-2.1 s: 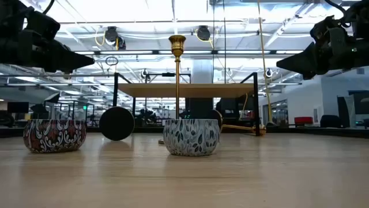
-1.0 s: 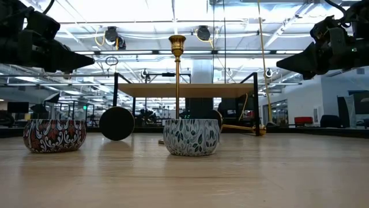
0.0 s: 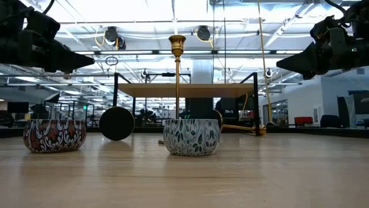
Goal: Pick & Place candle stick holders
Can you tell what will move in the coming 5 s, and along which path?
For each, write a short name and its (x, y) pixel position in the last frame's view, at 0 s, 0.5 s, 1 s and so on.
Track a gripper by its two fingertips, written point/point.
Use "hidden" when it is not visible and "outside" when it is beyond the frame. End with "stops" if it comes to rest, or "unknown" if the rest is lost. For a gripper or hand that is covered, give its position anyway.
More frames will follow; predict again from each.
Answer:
robot's left gripper: (95, 62)/(94, 62) (95, 62)/(94, 62) (95, 62)/(94, 62) (95, 62)/(94, 62) (98, 58)/(97, 57) (91, 17)/(91, 16) (88, 10)/(88, 9) (88, 9)/(87, 8) (88, 9)/(87, 8) (94, 25)/(94, 24) (94, 23)/(93, 22)
robot's right gripper: (280, 72)/(280, 73) (280, 72)/(280, 73) (276, 47)/(276, 47) (283, 24)/(283, 24) (286, 25)/(285, 26) outside outside outside outside outside outside

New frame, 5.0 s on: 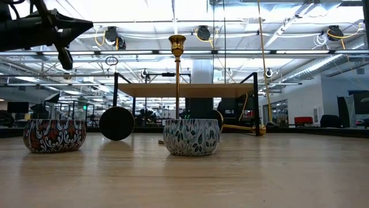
robot's left gripper: (94, 23)/(93, 22) (93, 22)/(92, 20) (93, 23)/(93, 21) (89, 12)/(89, 11) (86, 5)/(85, 4) (84, 3)/(83, 1) outside outside (36, 11)/outside (33, 40)/(17, 4) (51, 46)/(42, 15)

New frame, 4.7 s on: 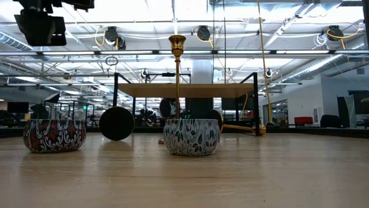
small orange candle holder: hidden hidden (348, 86) (252, 49) (232, 51) (217, 56) (223, 68) (227, 77) (228, 81) (229, 82) (233, 82)
robot's left gripper: (44, 43)/(32, 10) (58, 47)/(51, 19) (66, 50)/(62, 24) (80, 45)/(77, 19) (85, 43)/(83, 16) (78, 39)/(76, 10) (70, 35)/(67, 4) (71, 35)/(68, 5) (74, 37)/(73, 7) stops
robot's right gripper: outside outside (354, 75)/(333, 97) (240, 46)/(242, 56) (220, 49)/(229, 53) (210, 62)/(215, 64) (218, 72)/(224, 72) (218, 73)/(226, 74) (222, 81)/(230, 81) (224, 81)/(229, 81) (227, 81)/(231, 82)

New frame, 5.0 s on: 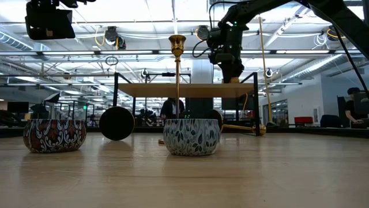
robot's left gripper: (74, 36)/(74, 6) (74, 36)/(74, 6) (73, 36)/(73, 6) (74, 36)/(74, 6) (72, 39)/(72, 11) (76, 40)/(75, 12) (98, 35)/(102, 10) (103, 38)/(107, 14) (102, 35)/(106, 10) outside (106, 9)/outside
robot's right gripper: (227, 81)/(231, 82) (225, 85)/(229, 86) (228, 87)/(233, 86) (224, 84)/(230, 82) (221, 69)/(227, 68) (224, 54)/(225, 55) (222, 48)/(222, 48) (231, 1)/(231, 1) outside outside outside

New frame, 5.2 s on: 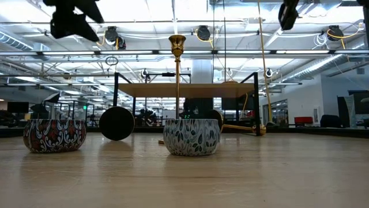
tall gold candlestick holder: (177, 90) (177, 90) (177, 90) (178, 90) (180, 87) (170, 61) (149, 21) (153, 39) (157, 55) (152, 57) (150, 62)
robot's left gripper: (101, 41)/(105, 24) (138, 93)/(149, 90) (175, 103)/(189, 99) (182, 107)/(195, 102) (190, 110)/(192, 109) (185, 66)/(186, 65) (155, 37)/(155, 36) (160, 59)/(160, 59) (159, 67)/(160, 67) (154, 70)/(155, 70) (152, 78)/(152, 78)
robot's right gripper: outside outside outside/(249, 5) outside/(249, 7) outside/(250, 8) outside/(249, 7) outside/(247, 8) outside/(244, 7) stops

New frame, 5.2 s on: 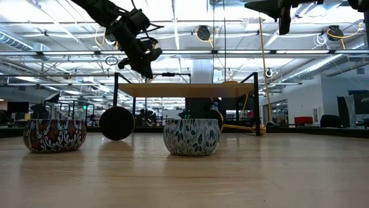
robot's left gripper: (152, 77)/(153, 77) (150, 76)/(150, 76) (150, 76)/(150, 76) (150, 76)/(150, 76) (151, 75)/(152, 75) (153, 75)/(154, 74) (149, 69)/(152, 68) (142, 58)/(144, 57) (136, 38)/(137, 34) outside outside
robot's right gripper: outside/(243, 4) outside/(243, 4) outside/(244, 5) outside/(243, 5) outside/(243, 5) outside/(243, 5) outside/(243, 5) outside/(243, 5) outside/(243, 2) outside outside

